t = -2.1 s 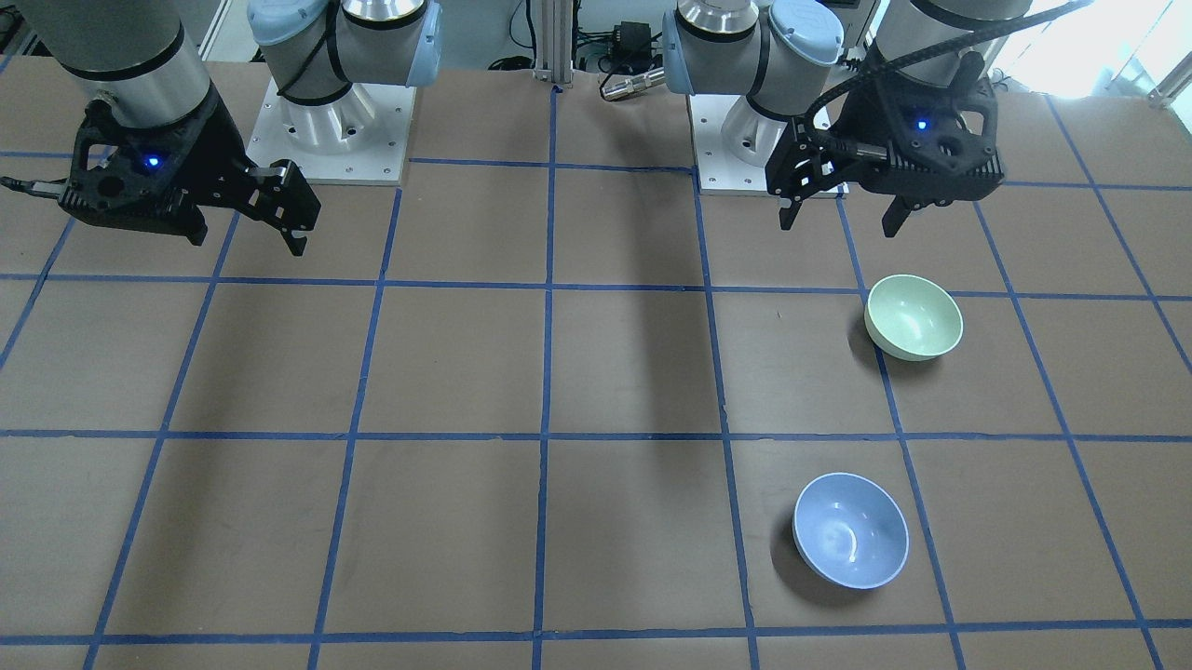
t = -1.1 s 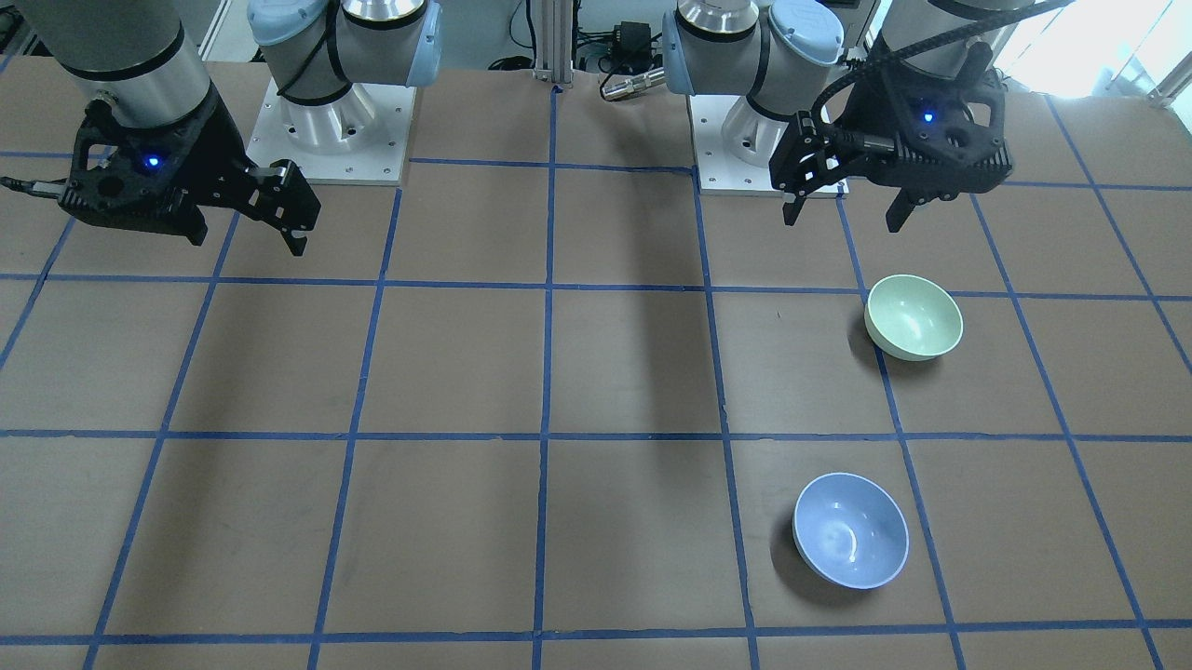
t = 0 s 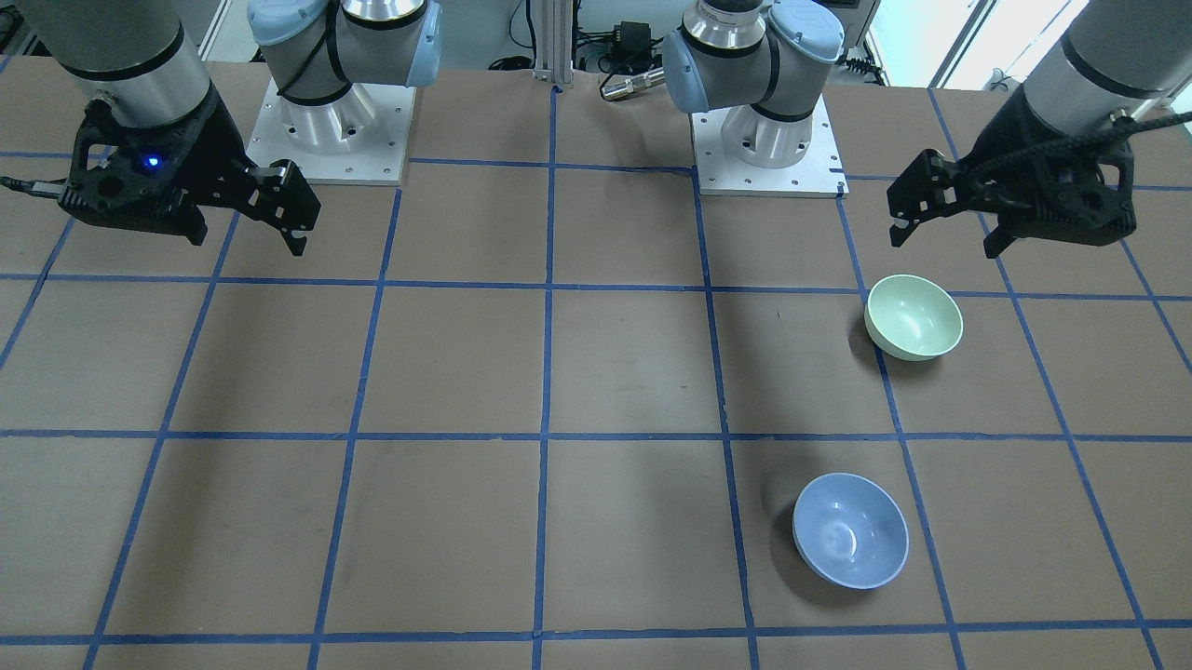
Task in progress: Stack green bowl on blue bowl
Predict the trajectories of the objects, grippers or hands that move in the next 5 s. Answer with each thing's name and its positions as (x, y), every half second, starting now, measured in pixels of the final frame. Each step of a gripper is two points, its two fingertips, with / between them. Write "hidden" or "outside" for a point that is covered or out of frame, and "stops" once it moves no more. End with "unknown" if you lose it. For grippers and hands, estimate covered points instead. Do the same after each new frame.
robot's left gripper: (978, 252)/(892, 241) (1016, 275)/(945, 263) (996, 305)/(937, 295) (975, 320)/(919, 310) (965, 325)/(913, 316) (958, 328)/(907, 320) (956, 333)/(907, 325) (944, 335)/(910, 330) (932, 335)/(920, 333) (934, 334)/(922, 333) (945, 332)/(936, 331)

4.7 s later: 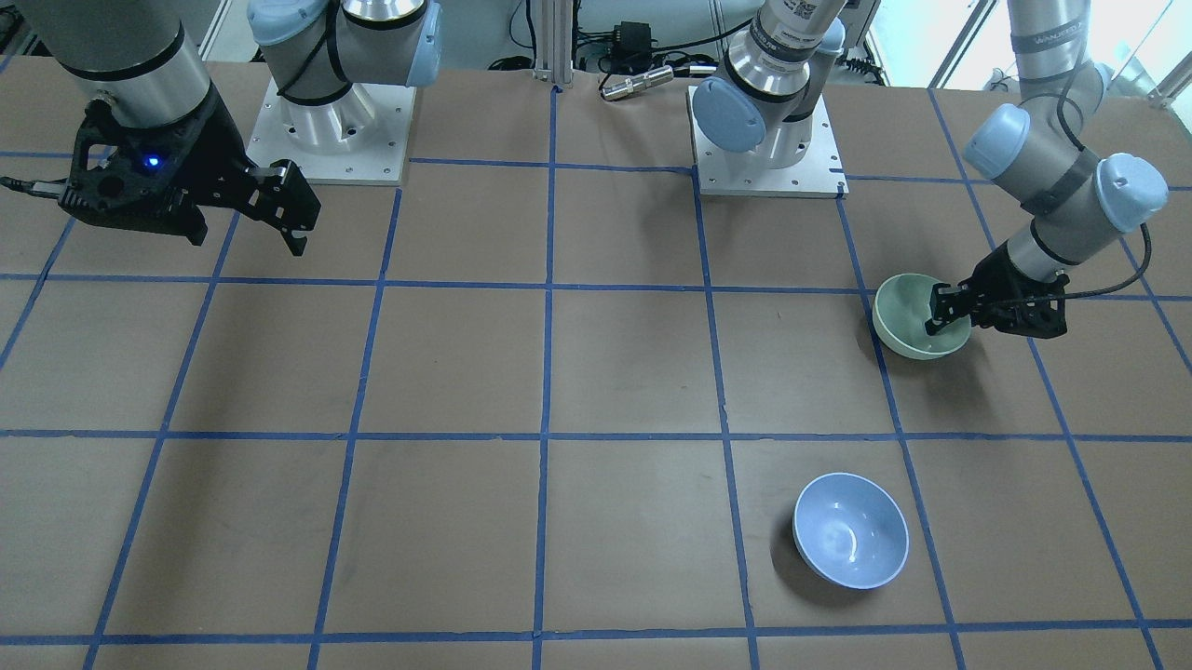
green bowl: (922, 316) (927, 316) (951, 345) (977, 377) (961, 433) (926, 499) (901, 531) (886, 529) (878, 527) stops
robot's left gripper: (937, 333)/(926, 332) (950, 331)/(944, 331) (983, 334)/(978, 333) (1005, 380)/(1001, 379) (973, 465)/(969, 464) (935, 531)/(931, 531) (917, 537)/(913, 537) (909, 533)/(905, 533) (889, 530)/(884, 530) stops

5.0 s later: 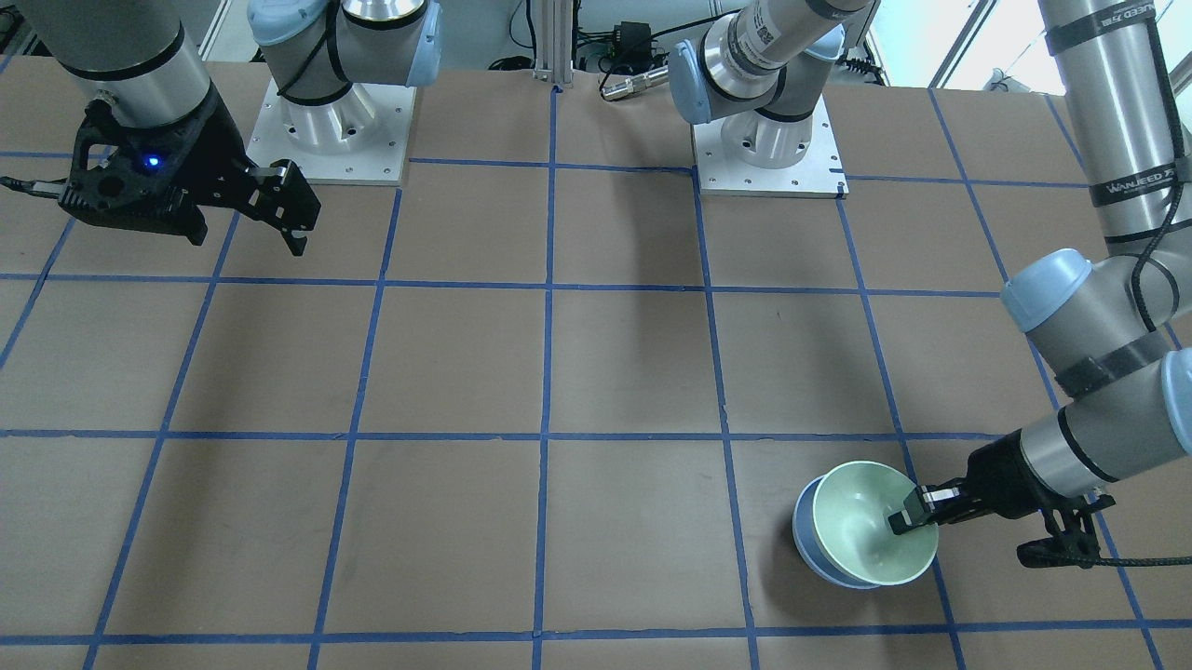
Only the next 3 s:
robot's left gripper: (896, 527)/(891, 527) (905, 528)/(887, 528) (947, 509)/(895, 511) (979, 442)/(906, 442) (923, 330)/(834, 330) (888, 227)/(794, 225) (879, 221)/(786, 218)

